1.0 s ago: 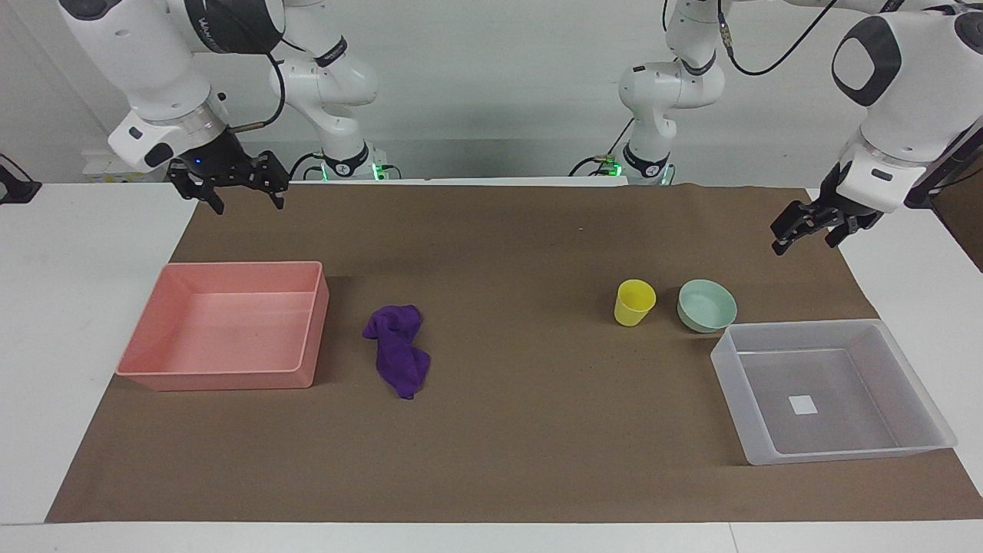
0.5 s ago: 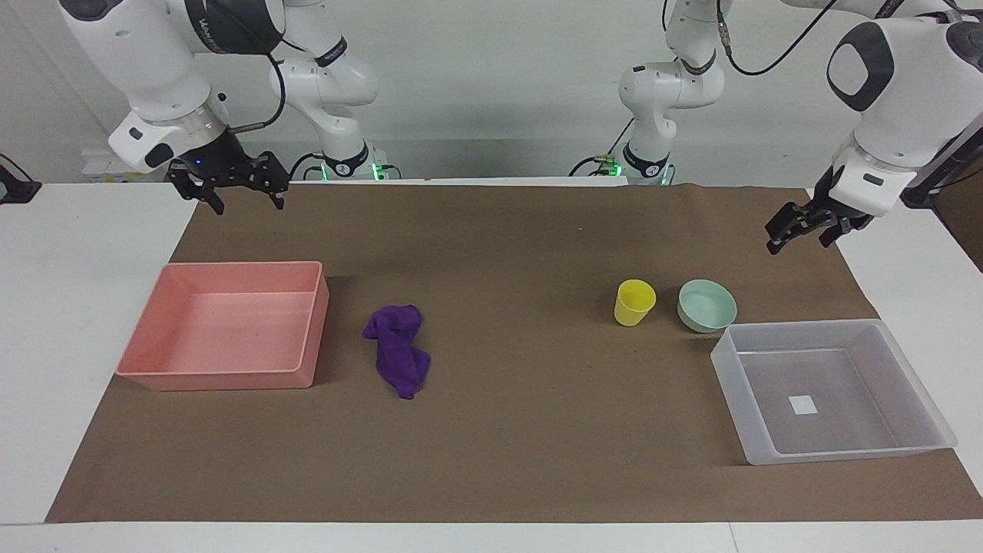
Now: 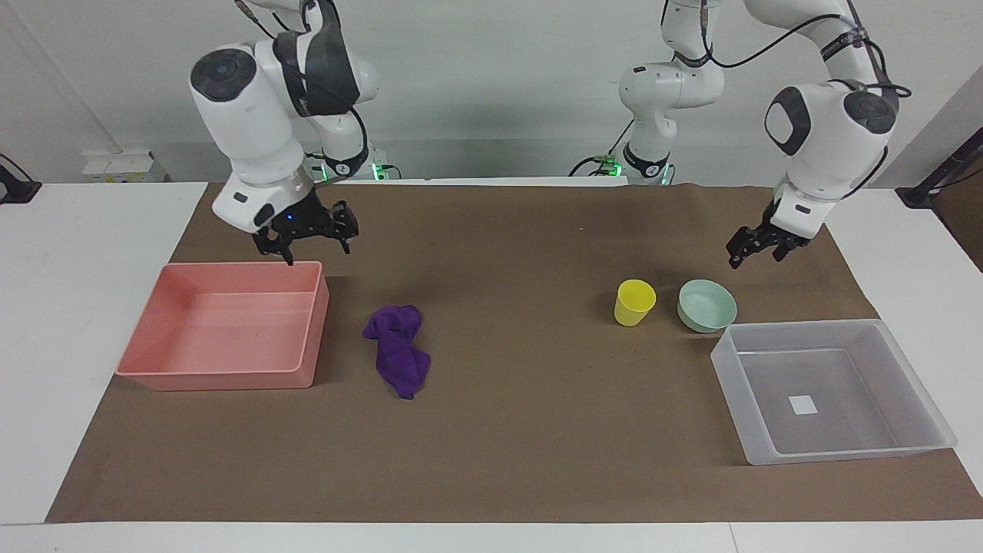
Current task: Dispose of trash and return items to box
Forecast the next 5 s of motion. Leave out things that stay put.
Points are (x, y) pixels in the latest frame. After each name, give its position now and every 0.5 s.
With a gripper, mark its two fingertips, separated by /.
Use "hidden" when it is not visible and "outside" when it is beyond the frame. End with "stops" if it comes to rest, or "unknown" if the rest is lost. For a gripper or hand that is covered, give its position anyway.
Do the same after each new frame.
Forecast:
purple cloth: (398, 349) (398, 349) (399, 352) (401, 356) (384, 337) (307, 303) (250, 315) (275, 325) (283, 324) stops
pale green bowl: (707, 306) (705, 303) (698, 293) (725, 264) (778, 330) (783, 396) stops
yellow cup: (634, 303) (634, 303) (634, 303) (634, 303) (634, 303) (634, 303) (634, 303) (634, 303) (634, 302) (634, 301) (655, 306)
robot's left gripper: (735, 265)/(775, 258) (705, 294)/(733, 287) (717, 294)/(719, 293) (745, 263)/(748, 263) (799, 329)/(802, 328) (802, 389)/(804, 388) (821, 385)/(844, 375) (723, 291)/(764, 282) (643, 290)/(680, 284) (642, 297)/(662, 294) (659, 300)/(661, 300)
robot's right gripper: (295, 263)/(347, 252) (360, 331)/(404, 316) (378, 348)/(413, 336) (394, 345)/(396, 344) (377, 316)/(379, 316) (301, 279)/(303, 278) (249, 296)/(251, 296) (270, 306)/(276, 306) (249, 302)/(290, 298) (253, 270)/(301, 262) (234, 224)/(289, 216)

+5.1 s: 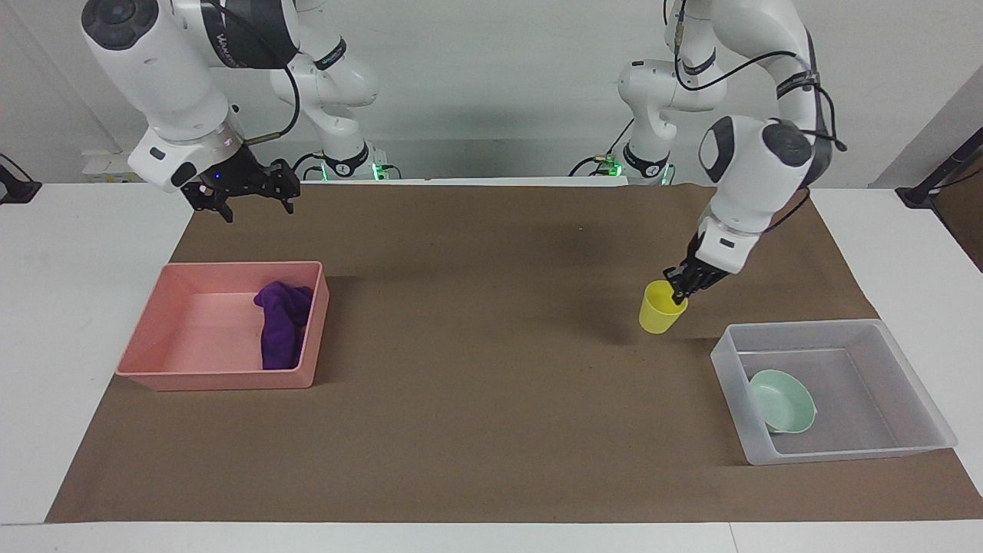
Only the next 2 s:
yellow cup: (662, 307) (799, 344) (801, 384) (792, 392) (791, 389)
robot's left gripper: (678, 301)/(679, 301) (817, 332)/(818, 331) (808, 372)/(809, 371) (800, 363)/(819, 349) (781, 260)/(828, 249)

